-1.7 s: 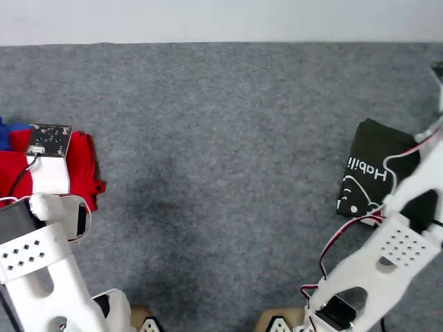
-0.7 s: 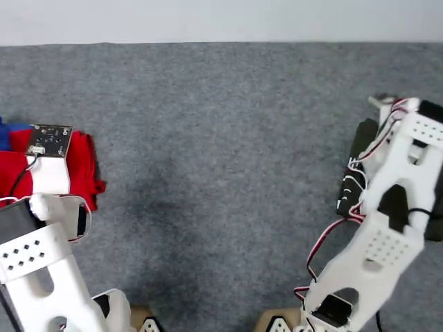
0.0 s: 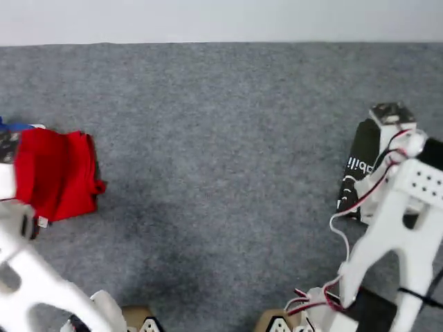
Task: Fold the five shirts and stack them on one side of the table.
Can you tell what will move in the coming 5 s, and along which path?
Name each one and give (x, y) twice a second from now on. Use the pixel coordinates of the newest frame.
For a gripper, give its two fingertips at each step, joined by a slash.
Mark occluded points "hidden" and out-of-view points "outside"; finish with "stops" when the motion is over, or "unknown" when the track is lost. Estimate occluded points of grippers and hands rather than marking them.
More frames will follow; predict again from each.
blue shirt: (10, 156) (10, 156) (10, 156) (11, 151) (28, 142) (70, 149) (122, 166) (175, 184) (195, 194) (192, 198) (190, 202)
red shirt: (45, 180) (45, 180) (45, 180) (43, 179) (73, 183) (96, 187) (99, 189) (102, 192) stops
left gripper: (33, 230)/(17, 227) outside outside outside (15, 120)/(8, 118) (40, 133)/(33, 130) (81, 155)/(75, 151) (122, 177)/(117, 172) (141, 201)/(134, 192) (144, 226)/(132, 210) (151, 246)/(132, 226)
right gripper: (369, 214)/(375, 216) (364, 219)/(370, 221) (361, 221)/(367, 223) (361, 221)/(367, 223) (361, 221)/(367, 223) (359, 223)/(366, 225) (357, 227)/(364, 229) (355, 230)/(361, 232) (354, 234)/(360, 236) (353, 237)/(359, 238) (352, 239)/(358, 241)

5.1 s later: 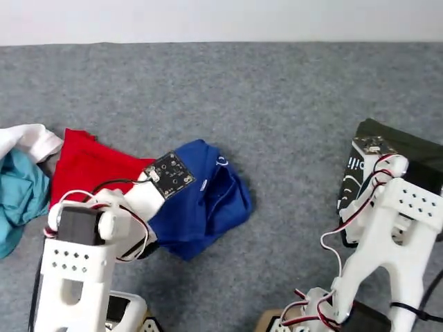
blue shirt: (189, 202) (188, 202) (188, 202) (188, 202) (184, 202) (183, 202) (183, 202) (183, 202) (182, 202) (181, 202) (155, 194)
red shirt: (102, 192) (102, 192) (102, 192) (103, 191) (72, 161) (31, 156) (29, 172) (31, 180) stops
left gripper: (155, 247)/(132, 227) (111, 215)/(87, 200) (107, 205)/(79, 188) (108, 203)/(98, 197) (51, 156)/(45, 155) outside outside (144, 160)/(120, 147) (174, 196)/(157, 182) (155, 178)/(150, 174) (93, 151)/(88, 149)
right gripper: (352, 239)/(358, 241) (352, 239)/(358, 241) (352, 239)/(358, 241) (352, 239)/(358, 241) (352, 239)/(358, 241) (352, 239)/(358, 241) (342, 236)/(348, 237) stops

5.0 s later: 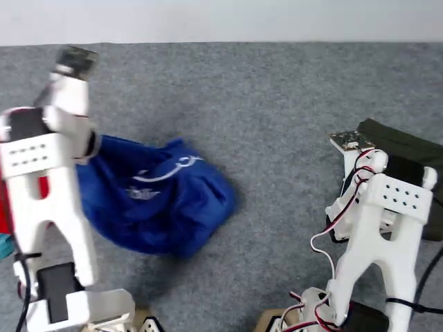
blue shirt: (155, 194) (131, 193) (127, 196) (127, 196) (126, 194) (133, 174) (157, 154) (162, 157) (154, 174) (146, 189) (143, 190)
left gripper: (93, 151)/(88, 149) (62, 165)/(54, 163) (112, 177)/(90, 165) (158, 210)/(139, 193) (159, 197)/(150, 190) (145, 130)/(139, 125) (139, 55)/(132, 51) (121, 62)/(114, 60) (94, 125)/(87, 123) (68, 179)/(63, 177) (57, 181)/(52, 179)
right gripper: (339, 235)/(345, 237) (335, 234)/(341, 235) (334, 233)/(340, 234) (334, 233)/(340, 234) (334, 233)/(340, 234) (334, 233)/(340, 234) (334, 233)/(340, 234) (304, 234)/(311, 231) (254, 234)/(263, 226) (206, 238)/(217, 223) (167, 260)/(183, 237)

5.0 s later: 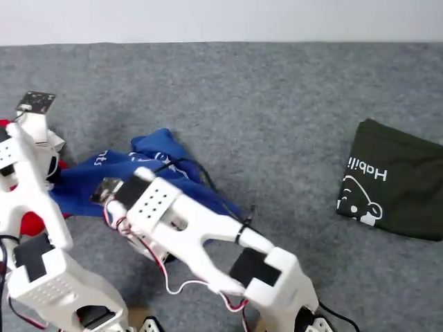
blue shirt: (143, 190) (143, 190) (143, 188) (143, 186) (147, 180) (186, 162) (198, 164) (208, 167) (210, 170) stops
left gripper: (57, 181)/(52, 179) (55, 181)/(50, 179) (54, 181)/(48, 179) (54, 181)/(48, 179) (58, 167)/(52, 165) (82, 167)/(71, 161) (114, 198)/(100, 186) (147, 232)/(129, 212) (167, 245)/(150, 223) (173, 248)/(157, 227) (174, 243)/(164, 234)
right gripper: (167, 260)/(183, 237) (167, 263)/(182, 239) (171, 254)/(182, 236) (179, 235)/(183, 229) (209, 163)/(214, 159) (296, 105)/(302, 101) (302, 106)/(308, 102) (302, 112)/(307, 108) (302, 115)/(307, 111) stops

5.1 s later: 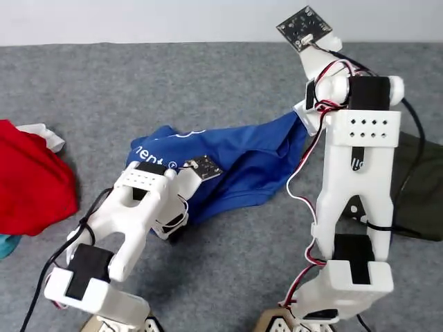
blue shirt: (209, 171) (216, 168) (211, 137) (211, 114) (224, 140) (228, 158) (218, 174) (214, 173) (217, 162) (215, 136) (222, 140)
left gripper: (174, 241)/(168, 236) (172, 214)/(166, 210) (111, 107)/(105, 104) (44, 31)/(37, 30) (19, 61)/(11, 59) (8, 79)/(2, 79) (4, 105)/(3, 112) (42, 91)/(35, 89) (111, 100)/(105, 96) (119, 70)/(114, 66) (124, 72)/(118, 69)
right gripper: (302, 117)/(307, 113) (302, 116)/(308, 112) (325, 73)/(331, 69) (388, 6)/(400, 2) (432, 25)/(442, 21) (437, 43)/(442, 40) (427, 98)/(433, 96) (370, 21)/(380, 17) (317, 23)/(324, 19) (308, 9)/(315, 5) (312, 36)/(318, 32)

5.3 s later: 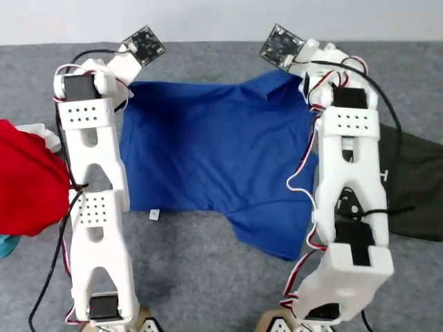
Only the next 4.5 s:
blue shirt: (224, 158) (225, 171) (223, 179) (223, 183) stops
left gripper: (128, 95)/(123, 91) (127, 126)/(122, 122) (127, 165)/(121, 161) (121, 177)/(116, 173) (122, 179)/(110, 171) (114, 170)/(98, 156) (115, 151)/(96, 141) (120, 158)/(106, 151) (118, 138)/(107, 134) (135, 152)/(125, 148)
right gripper: (309, 75)/(314, 71) (312, 108)/(317, 104) (313, 164)/(319, 160) (307, 217)/(312, 214) (302, 232)/(318, 225) (299, 210)/(320, 200) (297, 164)/(318, 155) (305, 148)/(318, 143) (302, 135)/(313, 131) (289, 147)/(299, 142)

